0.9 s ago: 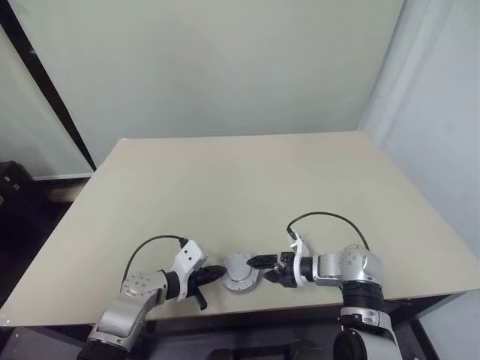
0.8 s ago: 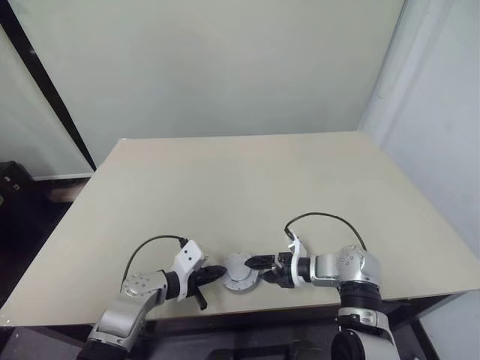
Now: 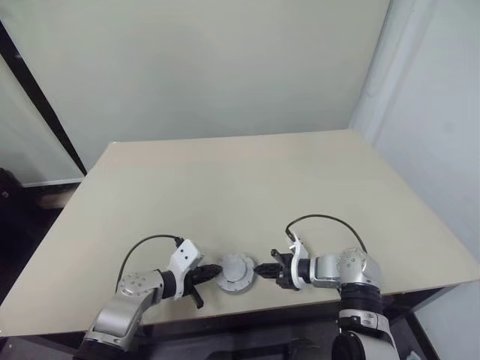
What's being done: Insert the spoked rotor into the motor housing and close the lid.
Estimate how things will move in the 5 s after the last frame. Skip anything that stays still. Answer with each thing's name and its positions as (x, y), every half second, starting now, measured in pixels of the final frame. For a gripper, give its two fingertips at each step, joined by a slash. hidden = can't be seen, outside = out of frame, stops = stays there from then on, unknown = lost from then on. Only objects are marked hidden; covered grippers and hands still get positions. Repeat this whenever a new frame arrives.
grey round motor housing with lid: (236, 273) (236, 273) (236, 273) (234, 273) (231, 272) (230, 273) (229, 270) (221, 266) (221, 266) (222, 260) (223, 252)
left gripper: (222, 268)/(220, 272) (223, 267)/(221, 272) (223, 267)/(221, 272) (221, 267)/(219, 271) (210, 260)/(214, 267) (189, 246)/(209, 257) (204, 251)/(201, 257) (216, 253)/(210, 263) (226, 256)/(216, 268) (219, 248)/(212, 262) (217, 241)/(211, 254)
right gripper: (253, 269)/(257, 272) (246, 267)/(256, 275) (240, 265)/(254, 276) (241, 265)/(251, 274) (243, 268)/(249, 273) (242, 268)/(248, 274) (242, 265)/(248, 272) (235, 262)/(242, 268) (234, 262)/(241, 268) (233, 255)/(241, 265) (228, 246)/(239, 256)

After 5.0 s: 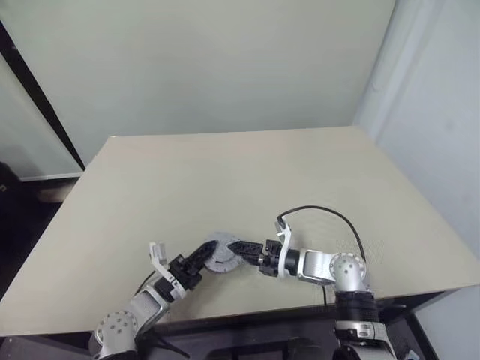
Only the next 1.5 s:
grey round motor housing with lid: (223, 252) (188, 243) (152, 233) (145, 241)
left gripper: (217, 241)/(211, 254) (186, 232)/(183, 247) (154, 223)/(155, 239) (145, 228)/(148, 245)
right gripper: (228, 246)/(239, 256) (243, 239)/(239, 255) (257, 232)/(239, 254) (258, 235)/(240, 258)

